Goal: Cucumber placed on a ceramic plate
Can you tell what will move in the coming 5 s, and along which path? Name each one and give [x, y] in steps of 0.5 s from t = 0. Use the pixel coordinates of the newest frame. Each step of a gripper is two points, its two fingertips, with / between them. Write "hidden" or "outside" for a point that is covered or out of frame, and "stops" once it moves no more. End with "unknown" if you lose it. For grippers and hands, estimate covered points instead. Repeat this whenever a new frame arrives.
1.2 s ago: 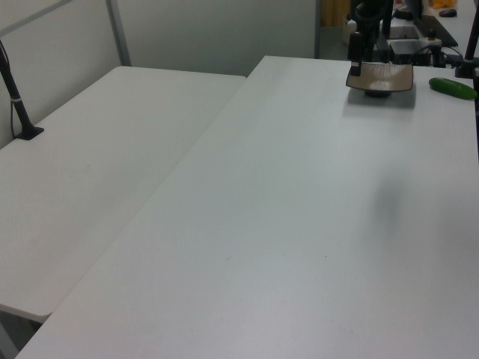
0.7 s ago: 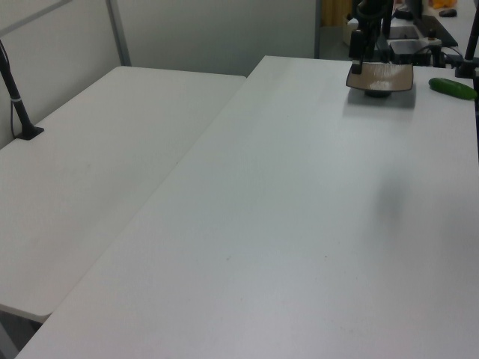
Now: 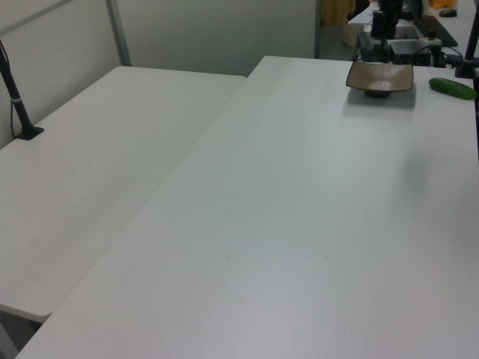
green cucumber: [453, 88] [453, 88] [453, 88] [453, 88] [453, 88] [453, 88] [452, 87] [448, 79] [425, 67] [389, 77] [382, 81]
black robot gripper: [377, 49]/[389, 38] [424, 38]/[432, 29] [438, 58]/[440, 46] [445, 73]/[443, 60] [444, 85]/[444, 72] [445, 90]/[447, 79] [446, 92]/[449, 83] [441, 84]/[445, 76] [417, 70]/[426, 65] [381, 68]/[398, 64] [368, 62]/[389, 60]

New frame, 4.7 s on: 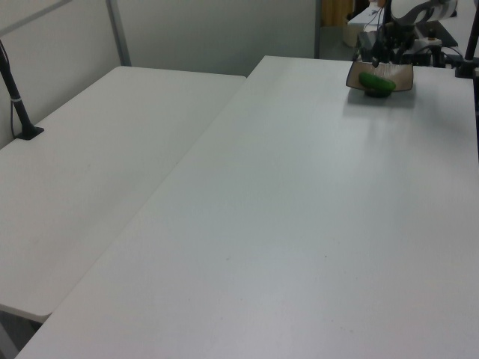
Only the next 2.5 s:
black robot gripper: [374, 67]/[394, 64] [363, 58]/[385, 57] [360, 44]/[382, 40] [351, 49]/[371, 44] [342, 59]/[358, 49] [341, 70]/[354, 59]

